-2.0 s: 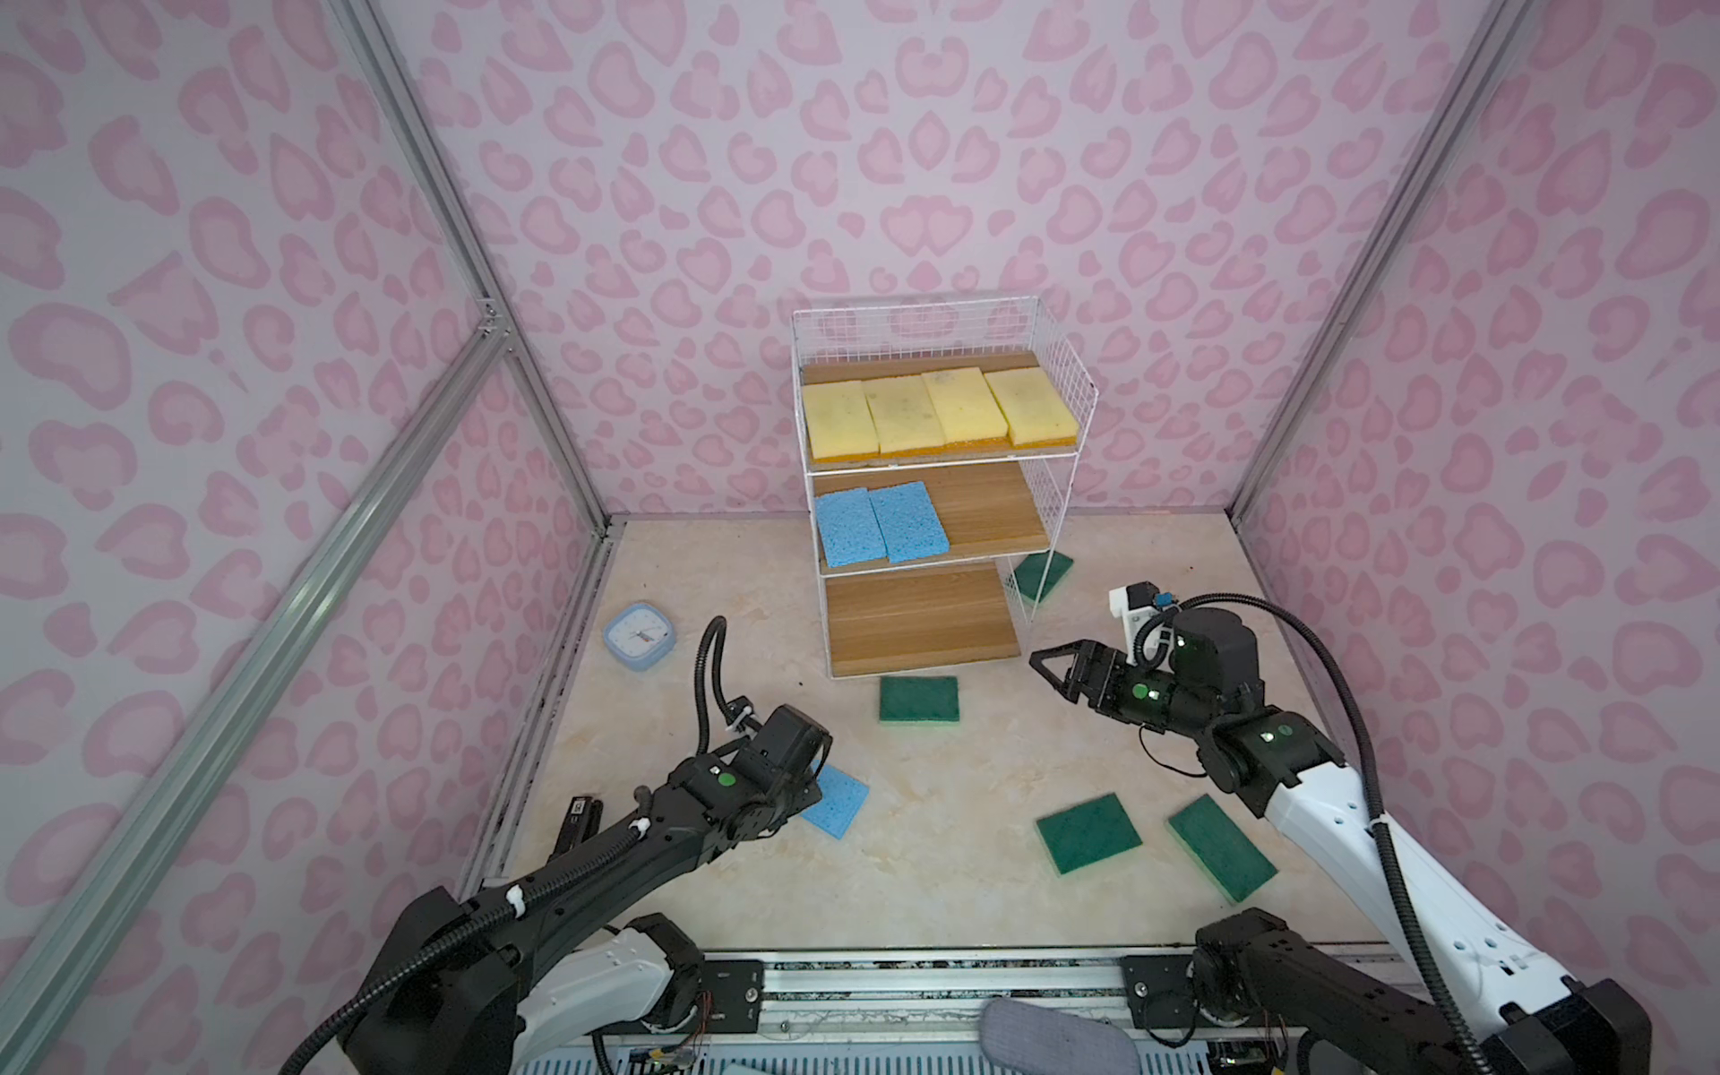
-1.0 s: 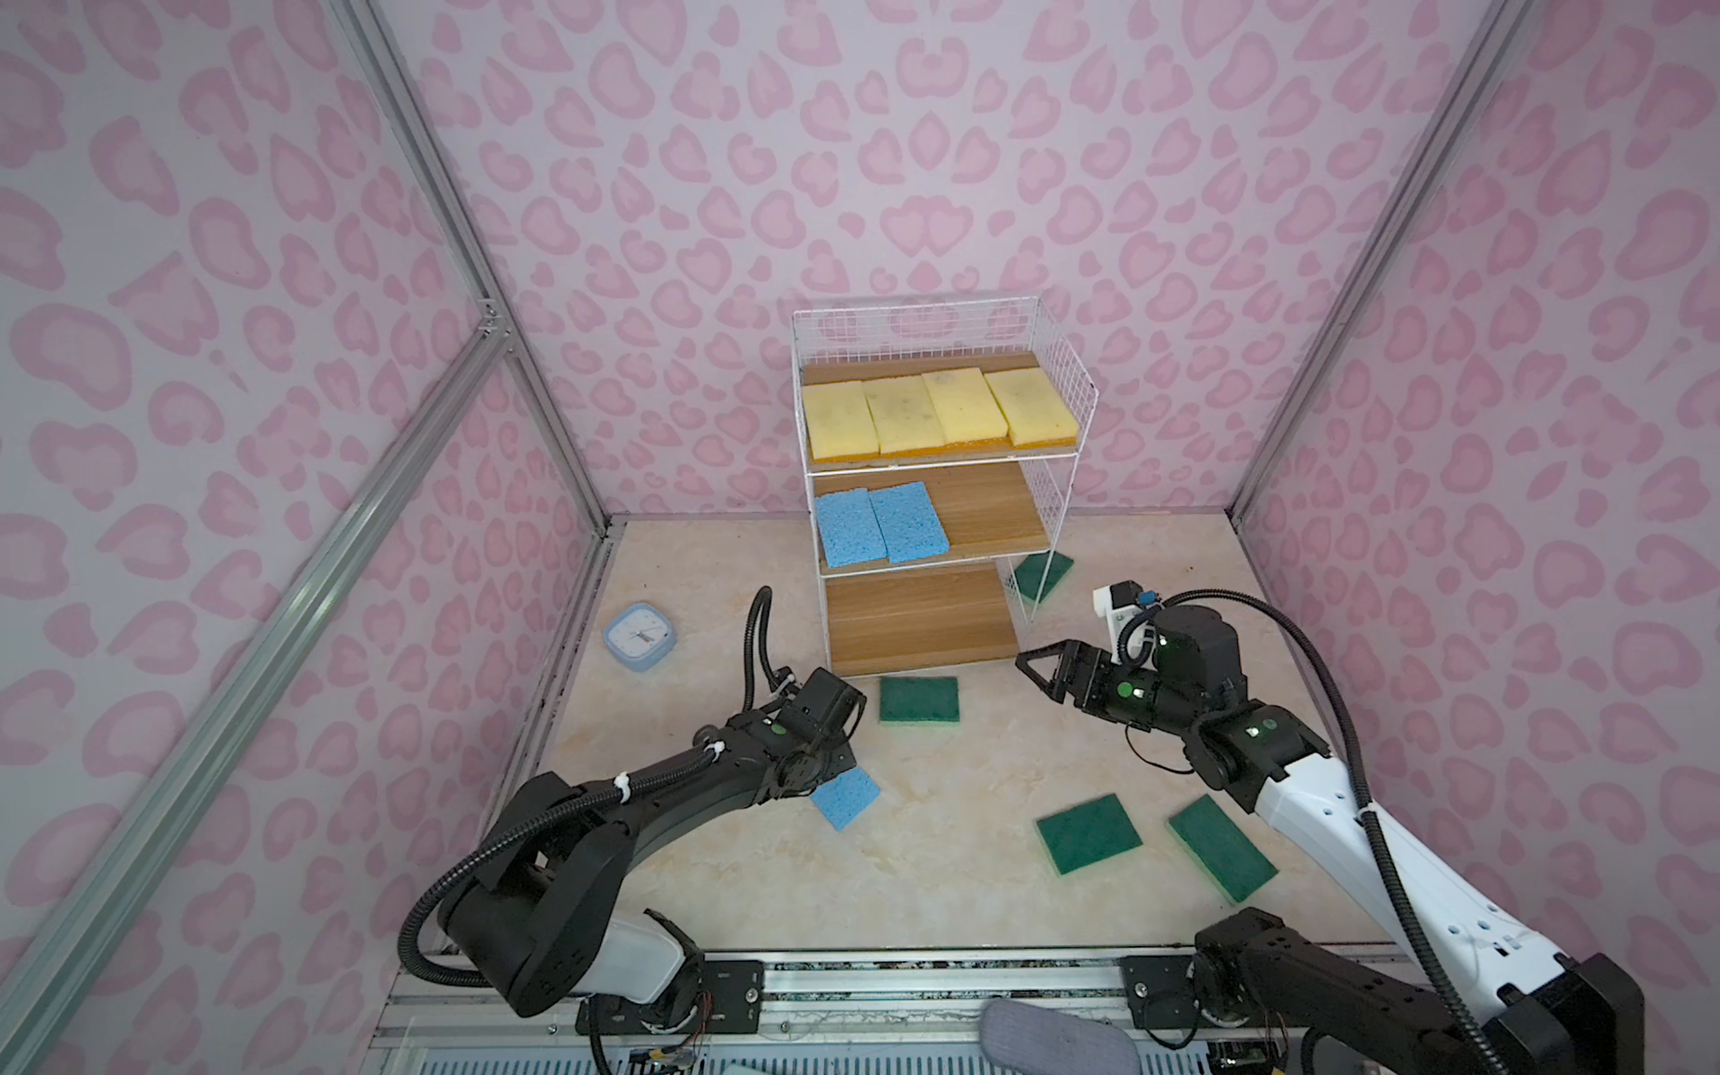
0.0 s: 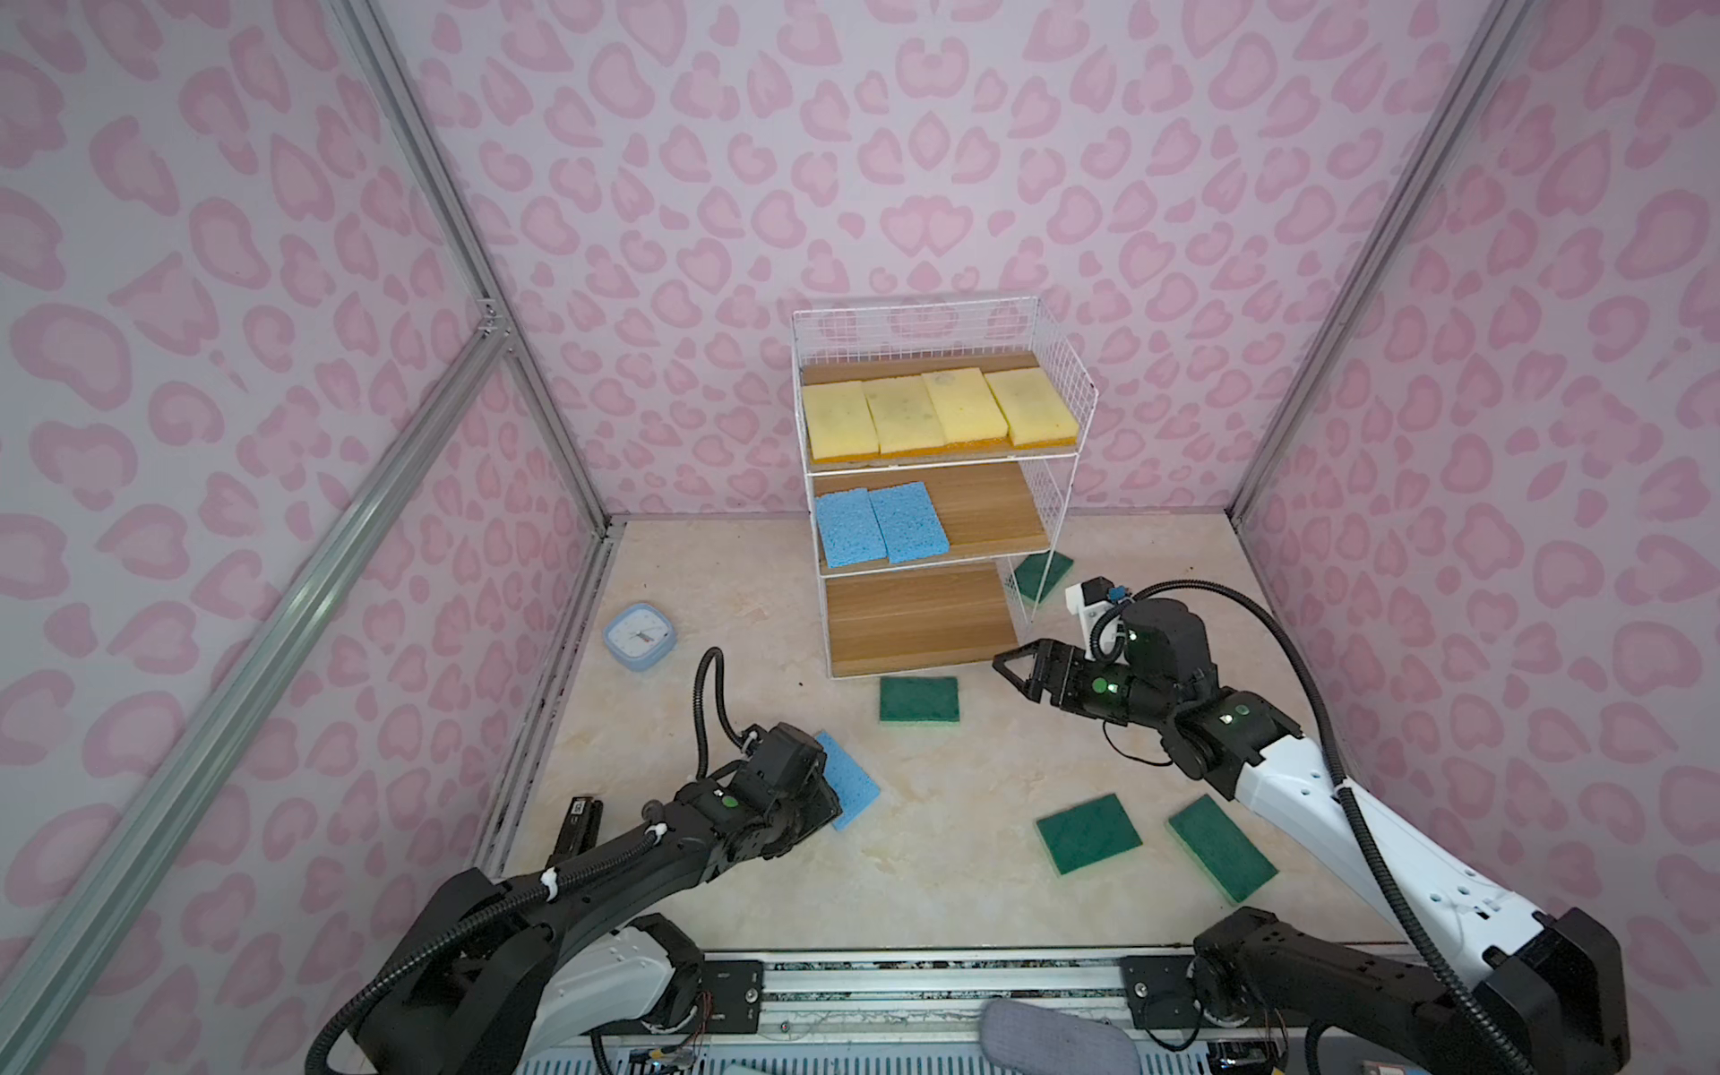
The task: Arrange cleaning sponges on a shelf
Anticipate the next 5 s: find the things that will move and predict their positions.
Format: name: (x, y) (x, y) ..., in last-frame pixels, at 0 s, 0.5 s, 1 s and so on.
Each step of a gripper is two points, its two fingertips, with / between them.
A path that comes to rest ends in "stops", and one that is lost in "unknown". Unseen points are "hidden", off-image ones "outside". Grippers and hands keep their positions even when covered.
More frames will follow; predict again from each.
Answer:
blue sponge: (838, 779) (838, 782) (846, 743) (854, 704) (854, 692) (853, 688) (865, 677) (890, 650) (945, 605) (963, 574) (973, 555)
robot's left gripper: (803, 819)/(835, 797) (824, 798)/(825, 797) (838, 735)/(840, 735) (845, 723)/(846, 722) (847, 713)/(848, 712) (842, 707)/(843, 706) (846, 705)/(847, 705) (822, 712)/(872, 682) (798, 720)/(856, 694) (789, 717)/(850, 694) (783, 707)/(845, 684)
robot's right gripper: (995, 661)/(1032, 673) (999, 661)/(1036, 673) (954, 697)/(991, 704) (896, 719)/(915, 721) (886, 721)/(904, 722) (892, 711)/(912, 715) (888, 702)/(895, 705) (905, 685)/(906, 686) (972, 628)/(972, 628) (989, 588)/(991, 589) (995, 566)/(996, 566)

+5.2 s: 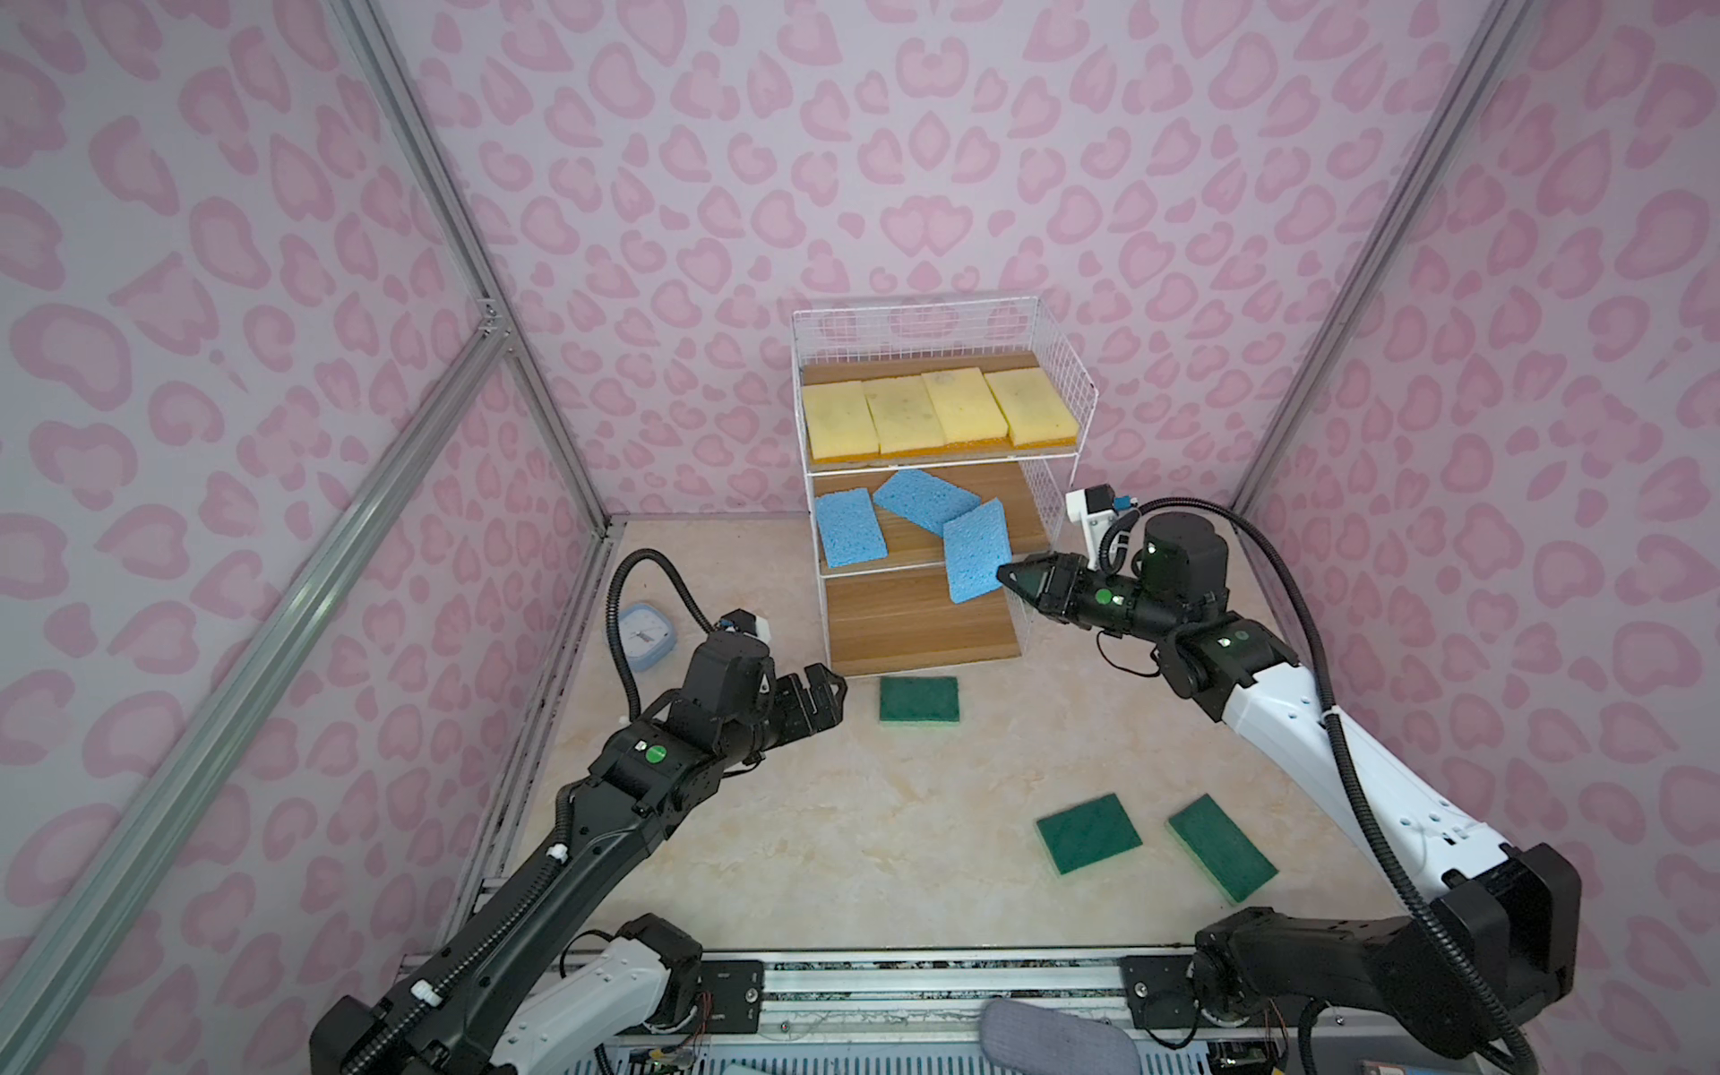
blue sponge: (978, 548) (998, 544) (1009, 530) stops
robot's left gripper: (783, 707)/(845, 685) (783, 708)/(845, 686) (777, 704)/(839, 681) (774, 708)/(836, 685) (774, 708)/(835, 685) (769, 707)/(831, 683) (758, 722)/(820, 701) (747, 744)/(810, 724) (743, 756)/(805, 738) (739, 763)/(802, 746) (739, 769)/(802, 751)
robot's right gripper: (1000, 571)/(1001, 572) (1015, 564)/(1015, 565) (1028, 552)/(1029, 552) (1024, 542)/(1038, 554) (1022, 535)/(1052, 560) (1027, 584)/(1032, 587) (953, 565)/(954, 566) (938, 531)/(940, 532) (925, 511)/(926, 512) (916, 492)/(922, 499) (912, 485)/(924, 498)

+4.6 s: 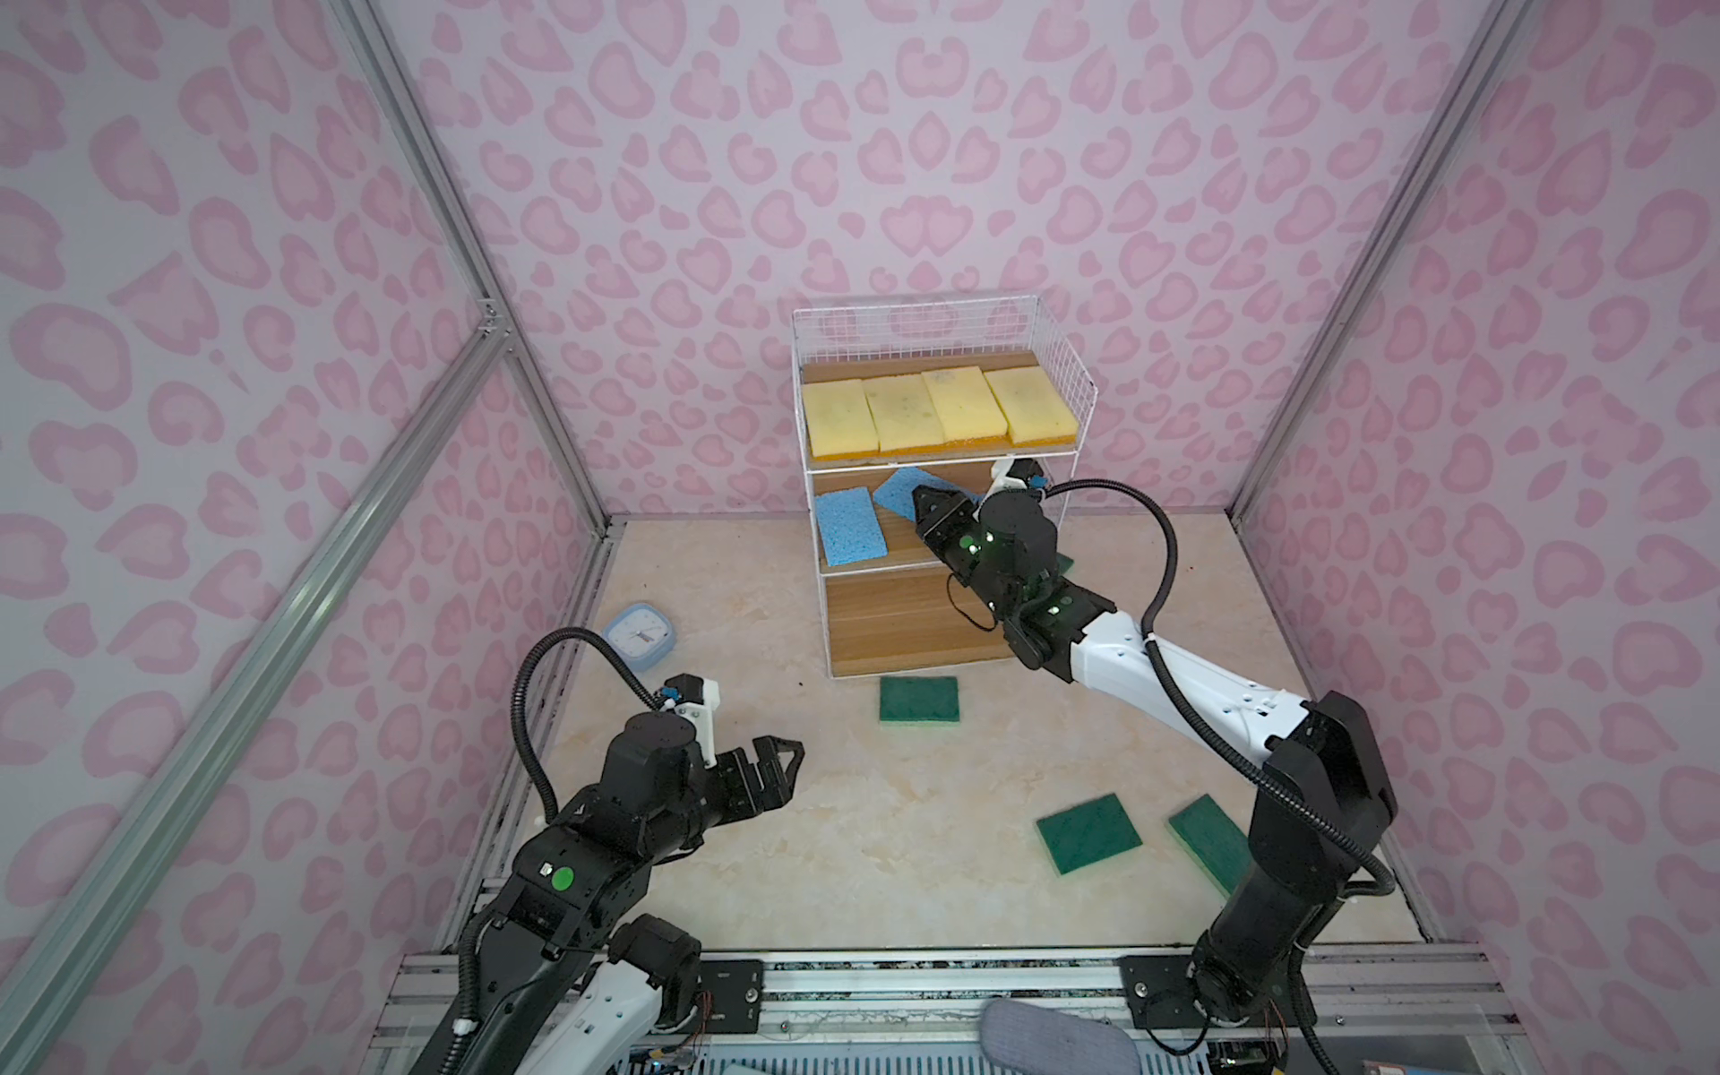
blue sponge: (1013, 527) (1013, 527) (1013, 527) (1016, 530) (1019, 535) (1024, 540) (1027, 556) stops
robot's right gripper: (916, 488)/(924, 497) (914, 485)/(929, 501) (913, 485)/(936, 504) (894, 504)/(920, 520) (880, 512)/(907, 529) (897, 516)/(923, 531) (889, 524)/(916, 541) (888, 538)/(916, 555) (887, 526)/(898, 537) (877, 521)/(889, 539) (869, 538)/(887, 558)

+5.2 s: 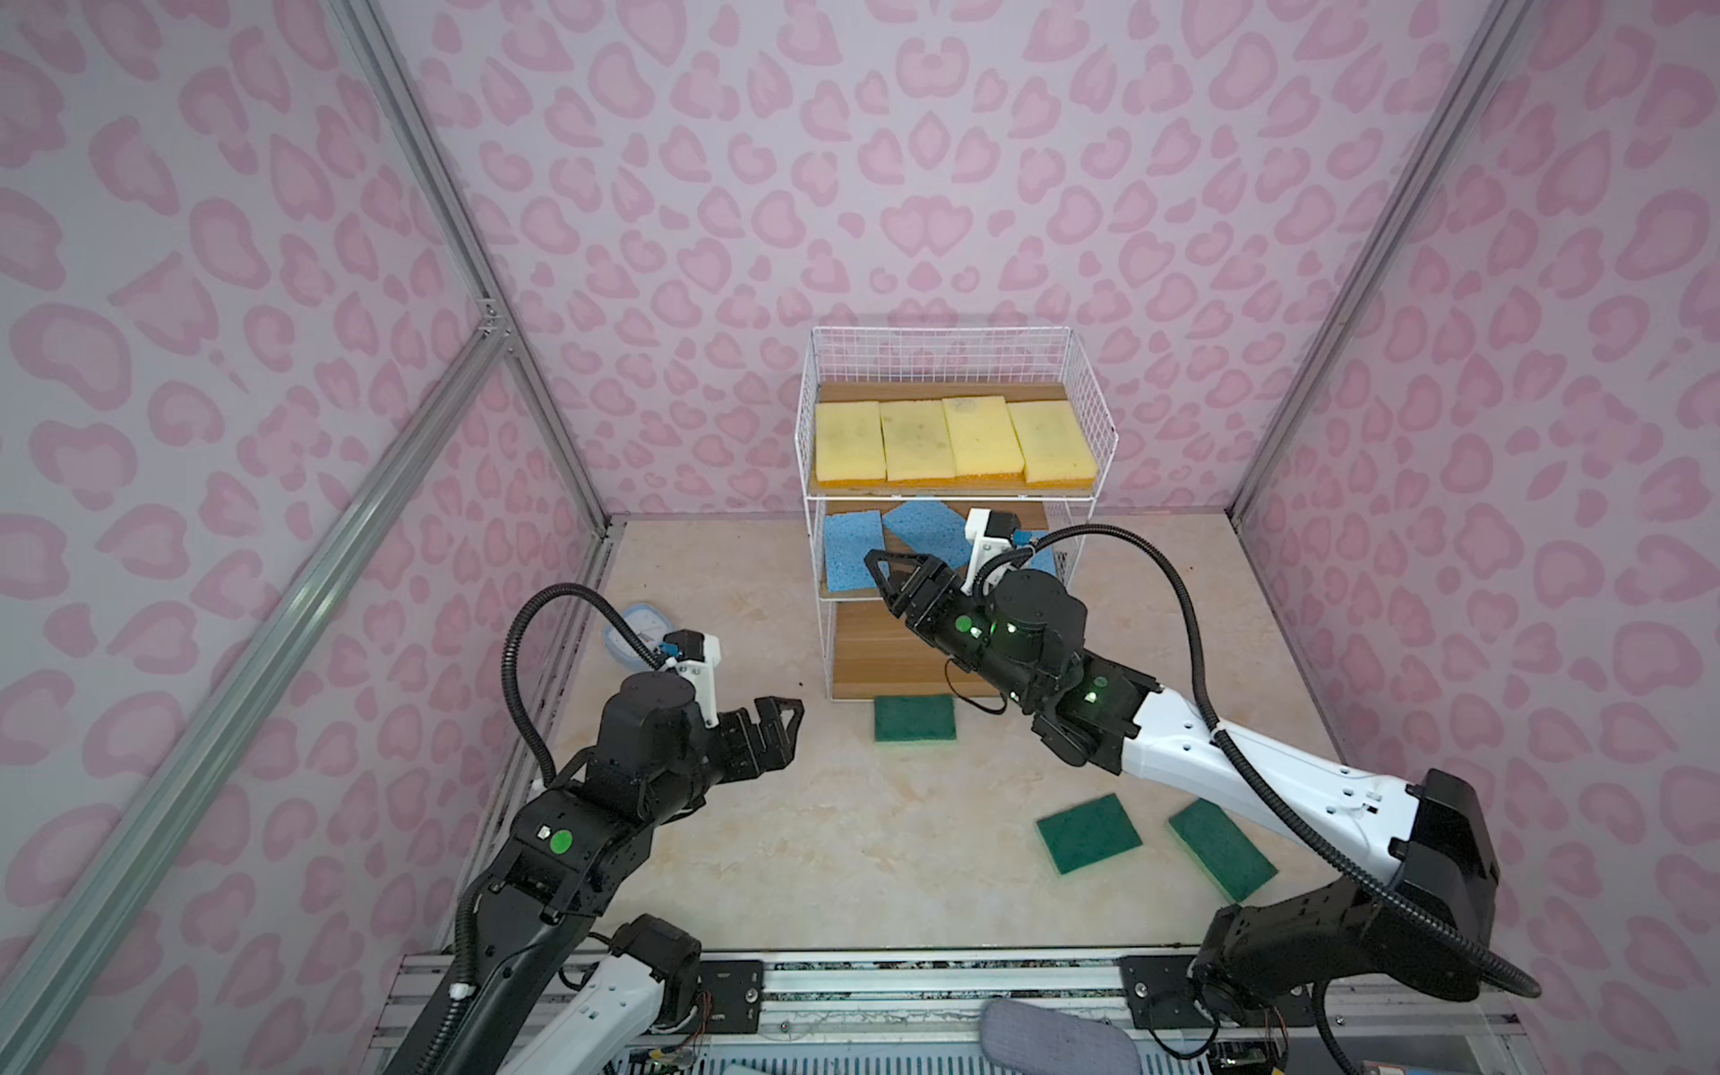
blue sponge: (1024, 570) (1024, 570) (1024, 570) (1032, 556) (1041, 543) stops
robot's left gripper: (736, 718)/(801, 706) (758, 650)/(815, 639) (781, 618)/(834, 610) (800, 608)/(845, 600) (813, 612)/(858, 604) (794, 624)/(845, 614) (786, 640)/(838, 630) (783, 650)/(835, 639) (781, 654)/(834, 643) (778, 657)/(831, 646) (773, 667)/(826, 656)
robot's right gripper: (872, 553)/(892, 573) (964, 591)/(978, 601) (1071, 595)/(1078, 604) (1047, 553)/(1053, 561) (1038, 497)/(1052, 518) (1066, 517)/(1083, 543) (1054, 558)/(1067, 591) (1042, 537)/(1050, 561) (1047, 545)/(1050, 554) (1045, 549)/(1047, 555) (1035, 563)/(1038, 569)

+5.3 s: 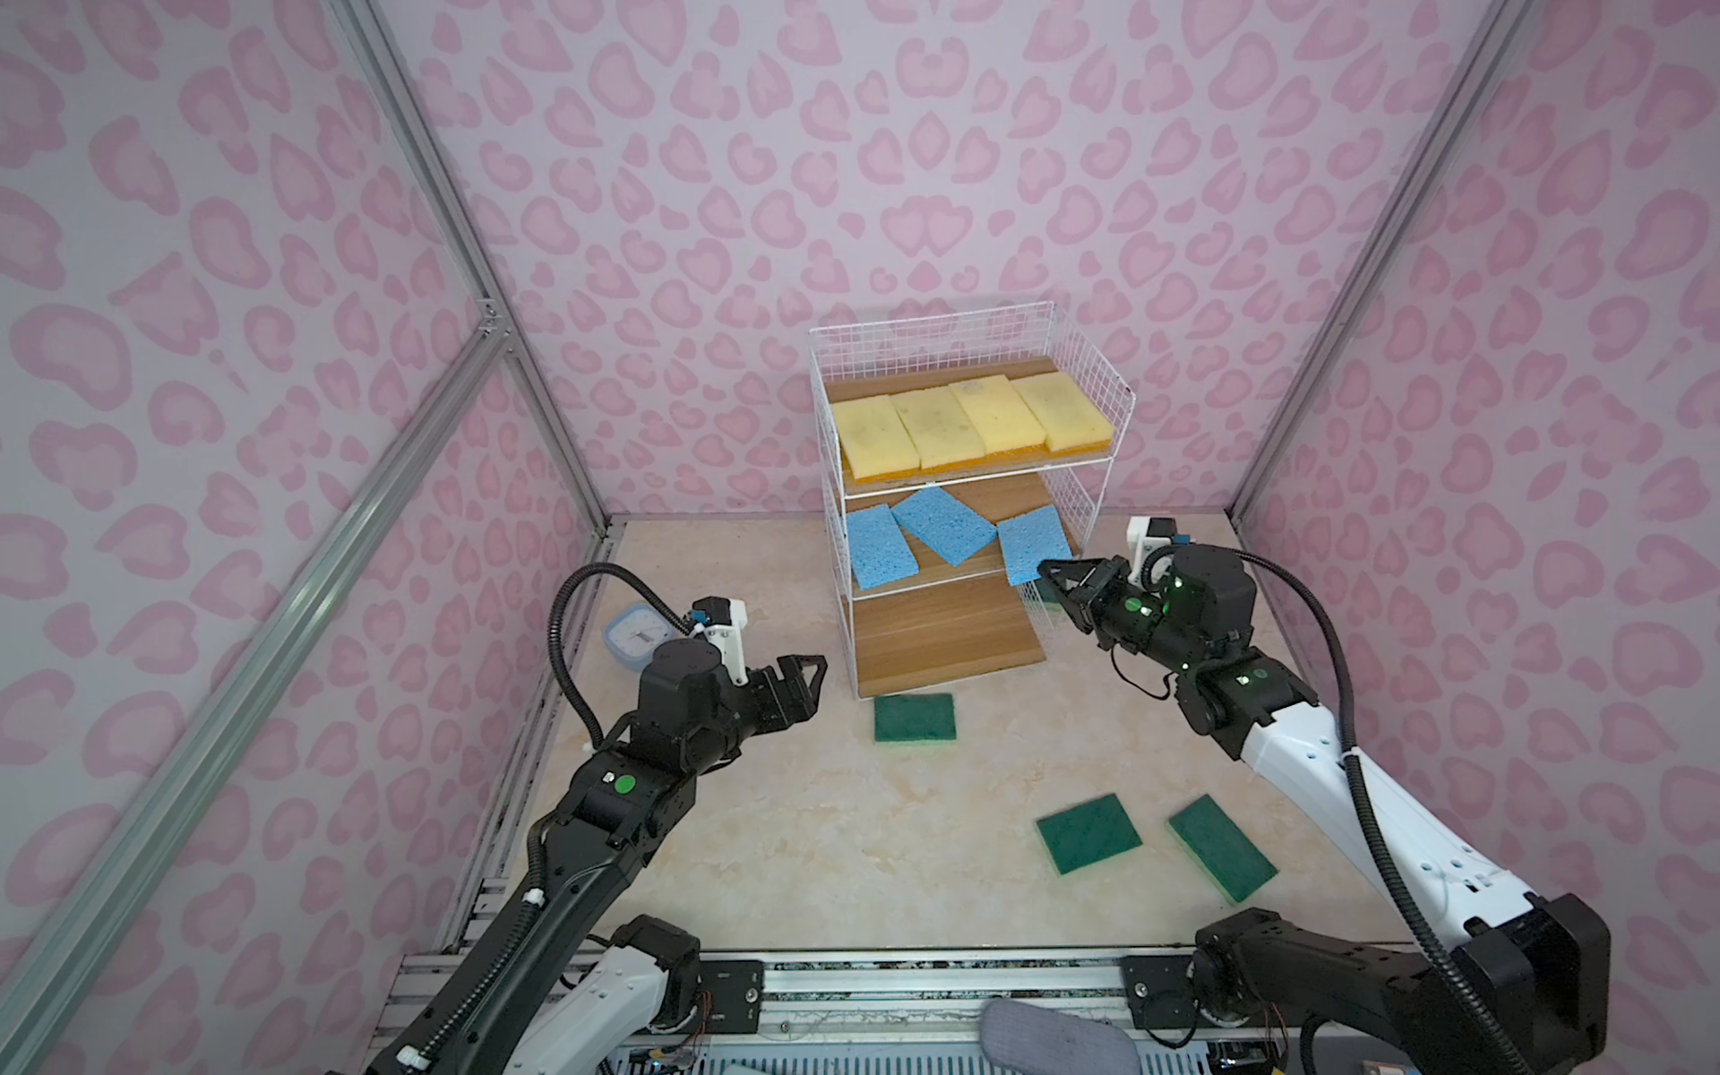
blue sponge: (1035, 546) (1027, 537) (1020, 529) (1016, 527) (1019, 525) (1016, 514) (999, 519) (983, 528) (969, 536) stops
blue sponge: (943, 524) (941, 524) (939, 524) (937, 525) (935, 527) (933, 527) (924, 528) (911, 530) (899, 532) stops
white wire rack with wooden shelves: (962, 497) (962, 497) (962, 497) (962, 497) (962, 497) (959, 497) (949, 498) (935, 499) (923, 500) stops
robot's right gripper: (1043, 564)/(1045, 570) (1067, 562)/(1070, 568) (1041, 542)/(1044, 547) (1019, 556)/(1021, 560) (1034, 553)/(1036, 557) (1020, 539)/(1022, 542) (1006, 549)/(1006, 550) (993, 561)/(994, 562) (980, 565)/(981, 566) (963, 558)/(979, 575) (963, 573)/(989, 597)

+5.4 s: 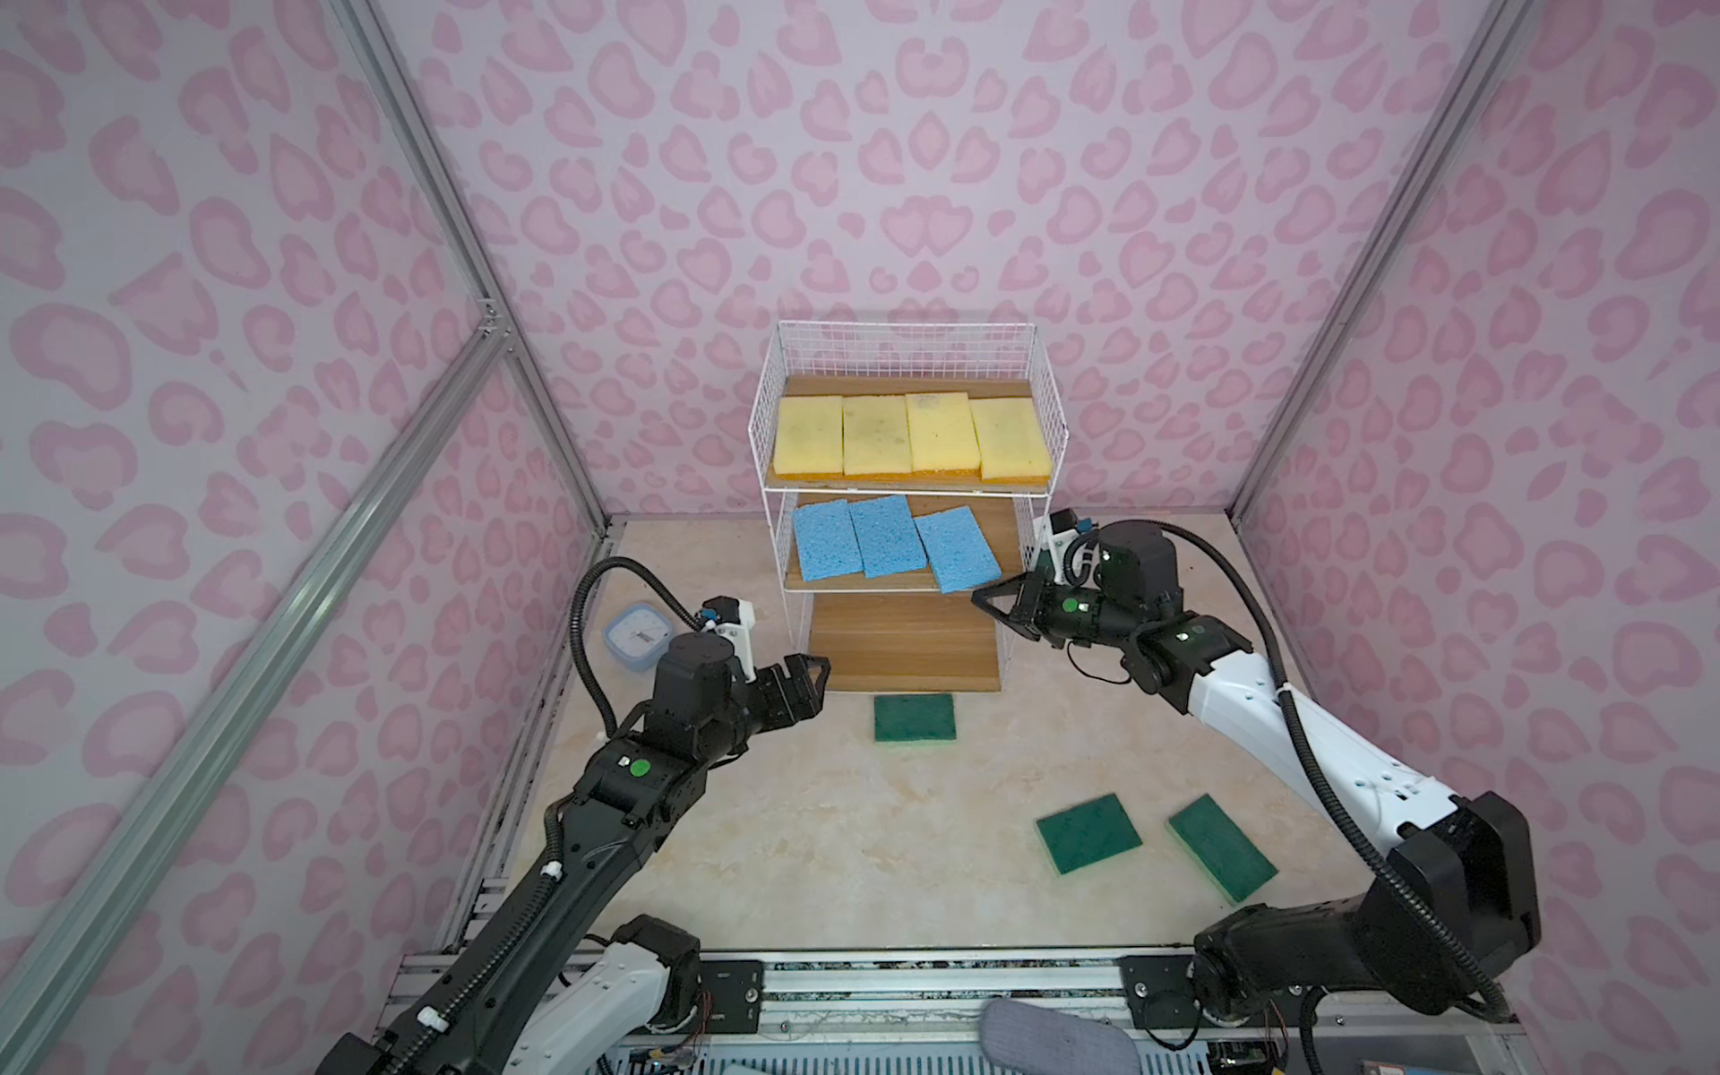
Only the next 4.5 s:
robot's left gripper: (775, 677)/(828, 664) (774, 677)/(828, 664) (774, 678)/(827, 665) (774, 679)/(826, 666) (774, 678)/(826, 666) (773, 688)/(826, 676) (774, 697)/(826, 684) (783, 725)/(835, 714) (823, 749)/(871, 741) (841, 739)/(880, 728)
robot's right gripper: (971, 598)/(972, 599) (975, 574)/(976, 575) (989, 535)/(1002, 555) (1007, 568)/(1014, 582) (996, 560)/(997, 561) (990, 553)/(990, 555) (980, 541)/(981, 544) (983, 528)/(988, 540) (1041, 588)/(1052, 607) (1054, 645)/(1069, 665)

